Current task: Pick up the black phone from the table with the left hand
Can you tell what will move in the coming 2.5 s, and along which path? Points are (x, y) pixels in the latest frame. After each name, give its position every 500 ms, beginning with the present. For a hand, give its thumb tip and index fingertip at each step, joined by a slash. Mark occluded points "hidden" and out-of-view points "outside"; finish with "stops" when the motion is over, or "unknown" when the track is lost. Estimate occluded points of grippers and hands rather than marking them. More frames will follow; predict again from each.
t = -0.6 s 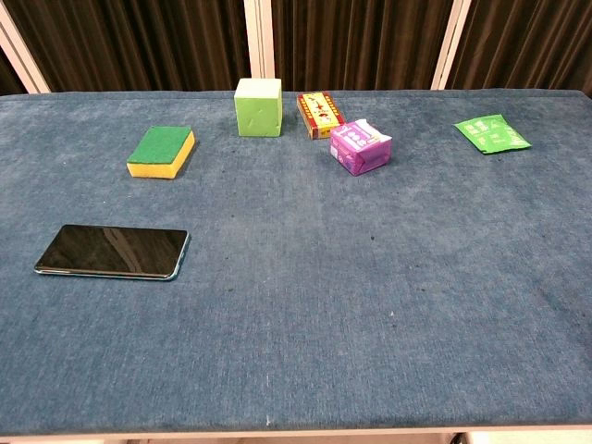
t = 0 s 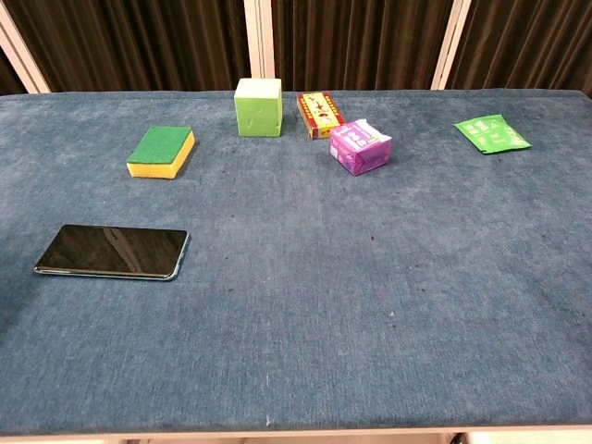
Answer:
left robot hand: outside (95, 269)/(117, 197) (104, 285)/(126, 216) (113, 279)/(128, 228) (101, 258)/(125, 235) (107, 252)/(126, 229)

